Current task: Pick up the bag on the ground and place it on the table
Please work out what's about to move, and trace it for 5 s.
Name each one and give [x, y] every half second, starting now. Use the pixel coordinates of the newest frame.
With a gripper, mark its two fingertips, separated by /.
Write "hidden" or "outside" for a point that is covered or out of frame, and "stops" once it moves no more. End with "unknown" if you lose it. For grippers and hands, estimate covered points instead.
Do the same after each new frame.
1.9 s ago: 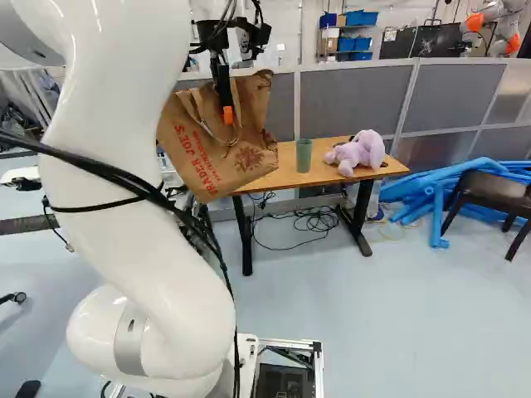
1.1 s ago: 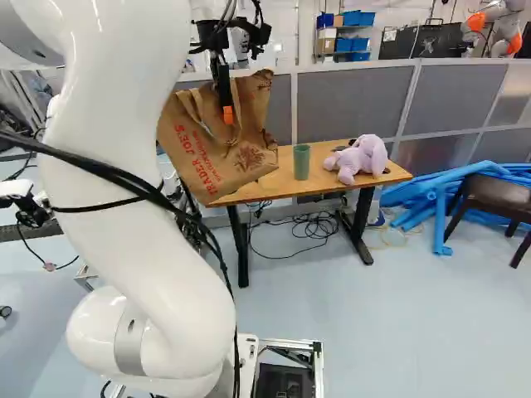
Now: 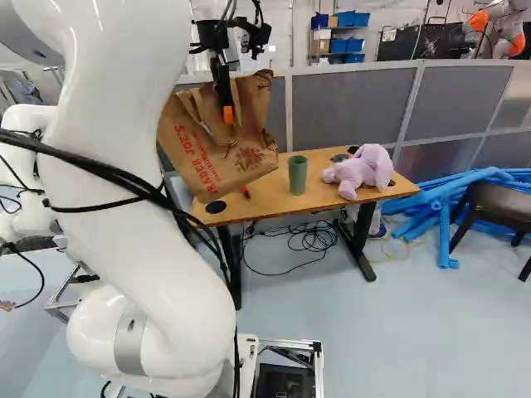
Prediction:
brown paper bag: [219, 136] [219, 136] [219, 136] [219, 136] [219, 137] [220, 136] [222, 135] [229, 133] [236, 129] [244, 126] [250, 129]
black gripper with orange fingertips: [229, 124]/[228, 119] [229, 124]/[228, 119] [229, 124]/[228, 119] [229, 124]/[228, 119] [229, 124]/[228, 119] [229, 123]/[229, 118] [231, 123]/[230, 118] [237, 120]/[236, 115] [245, 118]/[243, 114] [251, 116]/[250, 112] [256, 119]/[255, 115]

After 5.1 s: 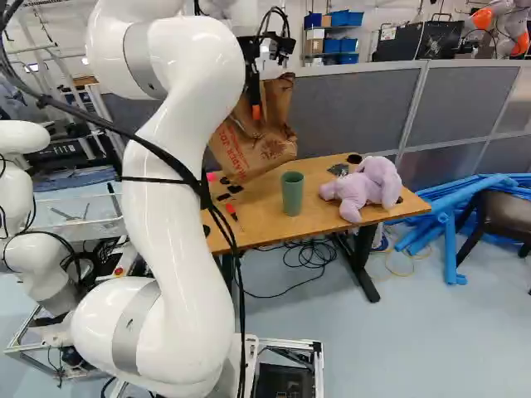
brown paper bag: [251, 130] [256, 135] [260, 140] [264, 145] [267, 150] [270, 150] [270, 150] [273, 153] [277, 155] stops
black gripper with orange fingertips: [257, 119]/[256, 115] [261, 124]/[259, 120] [265, 128]/[263, 124] [269, 132]/[266, 129] [273, 137]/[270, 133] [276, 136]/[273, 133] [276, 136]/[274, 133] [278, 138]/[272, 129] [280, 138]/[270, 126] [279, 135]/[269, 123] [279, 129]/[268, 115]

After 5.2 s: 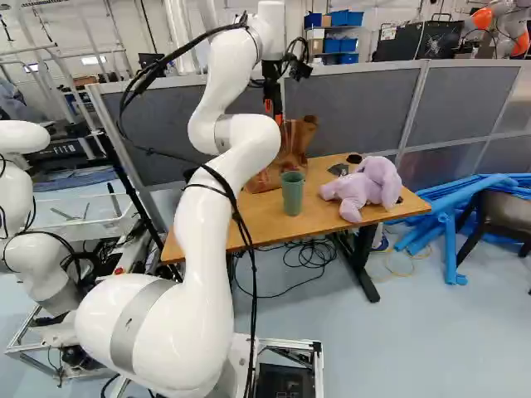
brown paper bag: [278, 156] [278, 156] [278, 156] [278, 156] [279, 153] [293, 149] [300, 146] [305, 145] stops
black gripper with orange fingertips: [279, 125]/[268, 112] [277, 118]/[267, 102] [276, 115]/[267, 99] stops

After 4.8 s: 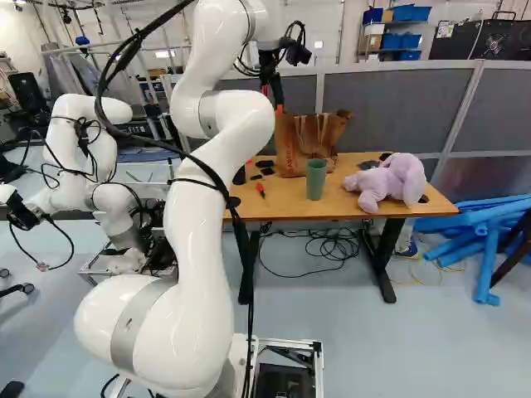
black gripper with orange fingertips: [280, 115]/[265, 98] [282, 117]/[263, 99] [282, 120]/[260, 103] [282, 123]/[258, 106] [282, 130]/[255, 114] [281, 140]/[252, 127] [279, 153]/[249, 142] [277, 165]/[246, 154] [274, 176]/[244, 166] [271, 186]/[242, 175] [270, 192]/[241, 181]

